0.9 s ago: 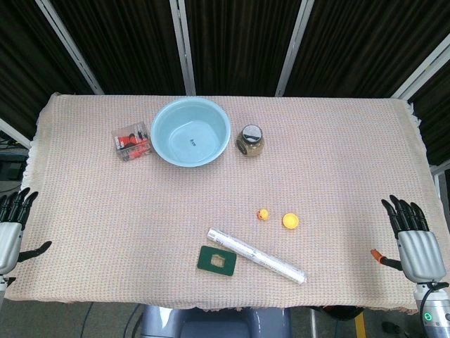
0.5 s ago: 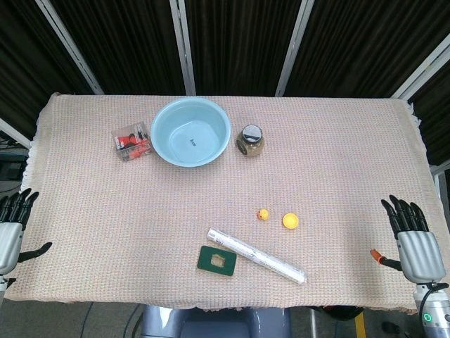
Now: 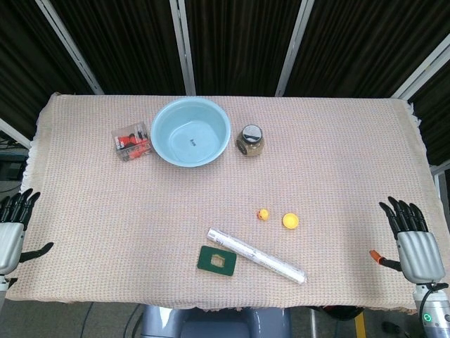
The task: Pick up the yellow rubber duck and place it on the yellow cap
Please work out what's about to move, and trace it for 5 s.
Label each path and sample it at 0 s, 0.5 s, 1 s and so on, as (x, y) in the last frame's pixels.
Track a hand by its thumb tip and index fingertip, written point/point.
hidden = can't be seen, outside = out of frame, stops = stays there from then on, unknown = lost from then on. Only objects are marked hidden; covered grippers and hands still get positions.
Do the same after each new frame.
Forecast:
yellow rubber duck: (263, 214) (263, 214) (263, 214) (263, 214) (263, 214) (262, 215) (268, 210) (281, 207) (292, 214) (291, 218) (291, 220)
right robot hand: (371, 251)/(380, 203) (345, 241)/(344, 208) (300, 222)/(298, 198) (274, 222)/(273, 204) (265, 223)/(264, 207) (262, 223)/(262, 208) (268, 217)/(268, 203) (280, 214)/(281, 201) (291, 221)/(292, 208) (290, 225)/(291, 211) (290, 227)/(290, 207)

